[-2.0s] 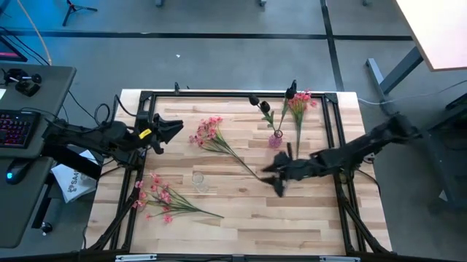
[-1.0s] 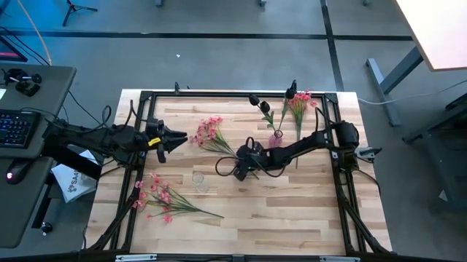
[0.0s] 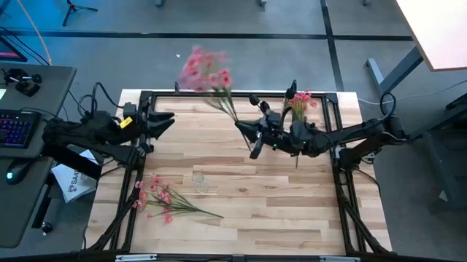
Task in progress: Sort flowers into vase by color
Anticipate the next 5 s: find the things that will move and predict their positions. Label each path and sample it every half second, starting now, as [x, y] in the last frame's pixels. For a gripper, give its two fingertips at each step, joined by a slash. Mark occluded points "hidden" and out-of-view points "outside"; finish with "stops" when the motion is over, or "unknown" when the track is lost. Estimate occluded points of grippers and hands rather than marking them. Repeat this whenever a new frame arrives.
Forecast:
pink flower bunch: [215, 87] [194, 95] [181, 104] [166, 111] [147, 114] [174, 145] [189, 153] [197, 157] [209, 157] [212, 164] [211, 162]
robot's left gripper: [175, 115]/[176, 120] [208, 123]/[208, 133] [214, 124]/[214, 136] [214, 129]/[214, 130] [181, 135]/[181, 135] [197, 162]/[197, 162] [200, 166]/[200, 168] [179, 166]/[179, 176] [166, 178]/[167, 187] [169, 173]/[172, 182] [167, 173]/[166, 184]
robot's right gripper: [234, 123]/[235, 123] [220, 128]/[220, 128] [212, 135]/[212, 135] [211, 140]/[211, 138] [228, 135]/[231, 121] [233, 133]/[237, 119] [233, 134]/[238, 121] [235, 134]/[239, 120] [254, 174]/[256, 162] [249, 237]/[248, 223] [217, 230]/[220, 219]

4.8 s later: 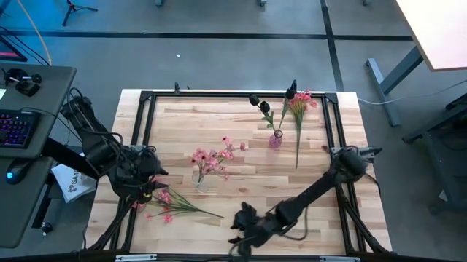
pink flower bunch: [171, 201] [171, 201] [171, 201] [172, 200] [185, 224] [180, 245] [127, 178] [116, 134] [114, 134] [114, 133] [107, 126]
robot's left gripper: [168, 173]/[168, 184] [167, 173]/[166, 183] [167, 172]/[167, 183] [168, 175]/[167, 186] [158, 161]/[153, 172] [155, 143]/[150, 155] [153, 133]/[149, 146] [170, 136]/[171, 153] [178, 139]/[177, 156] [181, 140]/[179, 157] [180, 148]/[180, 149]
robot's right gripper: [228, 240]/[231, 228] [200, 224]/[204, 212] [199, 215]/[202, 204] [201, 212]/[203, 209] [231, 224]/[231, 224] [222, 247]/[222, 247] [198, 196]/[198, 196] [191, 159]/[191, 159] [189, 154]/[189, 154] stops

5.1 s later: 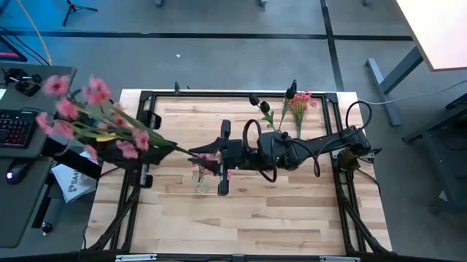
pink flower bunch: [105, 124] [138, 129] [137, 131] [137, 133] [139, 139] [152, 151] [163, 161] [170, 167] [178, 172] [184, 176] [184, 176]
robot's left gripper: [176, 145]/[176, 145] [167, 157]/[167, 157] [169, 176]/[169, 176] [172, 165]/[172, 165] [172, 159]/[172, 159] [182, 164]/[182, 165] [186, 162]/[186, 167] [186, 168]/[185, 180] [174, 162]/[170, 175] [158, 127]/[157, 142] [173, 103]/[176, 115]
robot's right gripper: [189, 159]/[189, 152] [218, 164]/[222, 139] [230, 173]/[234, 149] [228, 165]/[232, 141] [228, 166]/[232, 144] [228, 166]/[232, 144] [228, 166]/[232, 144] [228, 166]/[232, 144] [228, 166]/[233, 143] [245, 122]/[261, 110] [278, 98]/[292, 94]

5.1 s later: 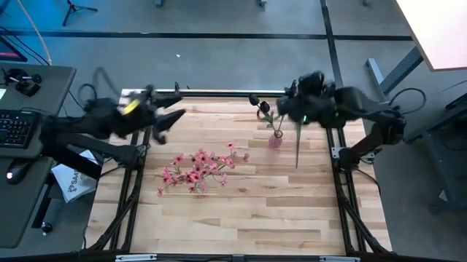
pink flower bunch: [299, 118] [299, 118] [299, 118] [299, 118] [299, 118] [299, 118] [300, 118] [301, 118] [303, 104] [314, 66] [301, 65]
black tulip: [285, 111] [285, 111] [285, 111] [285, 111] [285, 111] [285, 111] [285, 111] [285, 111] [284, 114] [290, 118] [295, 121]
robot's left gripper: [183, 98]/[185, 109] [210, 72]/[215, 79] [199, 75]/[204, 83] [190, 73]/[195, 81] [192, 76]/[197, 83] [194, 78]/[198, 86] [194, 79]/[198, 87] [194, 79]/[198, 87] [190, 74]/[193, 83] stops
robot's right gripper: [285, 89]/[299, 85] [317, 54]/[331, 51] [303, 97]/[313, 96] [295, 121]/[305, 123] [295, 121]/[305, 123] [297, 125]/[306, 127] [293, 126]/[303, 127] [296, 129]/[303, 129] [299, 122]/[299, 122] [314, 80]/[314, 80] [297, 81]/[297, 81]

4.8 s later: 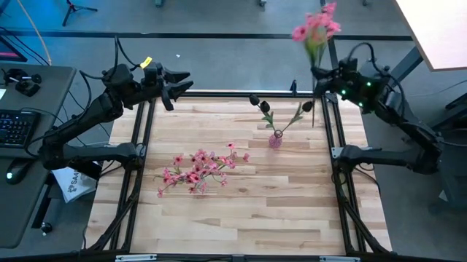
pink flower bunch: [315, 47] [279, 92] [259, 148] [242, 191] [225, 233] [222, 258] [246, 240] [250, 229] [228, 216] [209, 202] [200, 194]
robot's left gripper: [189, 74]/[192, 81] [193, 81]/[194, 88] [197, 96]/[196, 105] [177, 105]/[173, 116] [168, 112]/[161, 121] [175, 113]/[170, 121] [177, 112]/[173, 120] [177, 109]/[174, 118] [177, 110]/[173, 117] [173, 112]/[169, 120] [167, 110]/[162, 118]
robot's right gripper: [311, 69]/[311, 69] [275, 114]/[275, 114] [253, 171]/[253, 171] [212, 220]/[212, 220] [205, 234]/[205, 234] [233, 246]/[233, 246] [287, 232]/[287, 232] [250, 208]/[250, 208] [212, 216]/[212, 216] [193, 196]/[193, 196] [192, 187]/[192, 187]

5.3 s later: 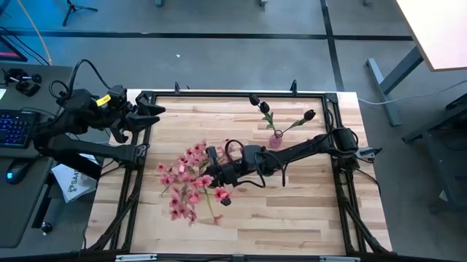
pink flower bunch: [196, 194] [188, 183] [190, 173] [197, 175] [196, 178] stops
robot's left gripper: [166, 110]/[162, 118] [166, 109]/[162, 118] [166, 109]/[162, 118] [166, 110]/[161, 118] [166, 109]/[161, 118] [167, 106]/[166, 117] [174, 116]/[175, 119] [174, 131]/[174, 131] [180, 138]/[180, 138] stops
robot's right gripper: [191, 185]/[191, 185] [187, 180]/[187, 180] [187, 176]/[186, 173] [196, 179]/[195, 163] [223, 174]/[221, 156] [254, 163]/[252, 147] [272, 163]/[272, 162] [277, 158]/[277, 158] [284, 162]/[284, 162] [284, 163]/[284, 163] [291, 155]/[291, 155]

